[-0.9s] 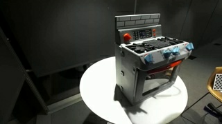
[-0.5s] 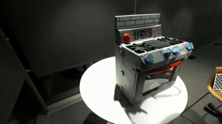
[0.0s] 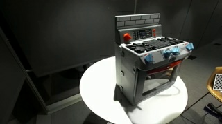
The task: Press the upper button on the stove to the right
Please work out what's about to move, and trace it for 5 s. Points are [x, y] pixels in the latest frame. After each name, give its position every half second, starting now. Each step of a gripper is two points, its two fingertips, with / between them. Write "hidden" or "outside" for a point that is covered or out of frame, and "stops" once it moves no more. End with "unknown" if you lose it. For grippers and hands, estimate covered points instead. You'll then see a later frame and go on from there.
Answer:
black two-finger gripper: outside outside outside [180, 4]/[197, 3] [177, 7]/[194, 6] [172, 12]/[188, 11] [166, 17]/[182, 16] [163, 18]/[179, 18] [160, 23]/[175, 23] [157, 27]/[172, 27] [156, 29]/[170, 28]

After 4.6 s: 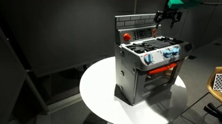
black two-finger gripper: [157, 28]/[171, 28] [156, 29]/[170, 29] [155, 30]/[169, 29] [155, 30]/[169, 29] [157, 30]/[171, 30] [157, 31]/[171, 30] [156, 31]/[171, 30] [155, 31]/[170, 31] [156, 31]/[170, 30] [158, 31]/[173, 30] [168, 30]/[183, 28]

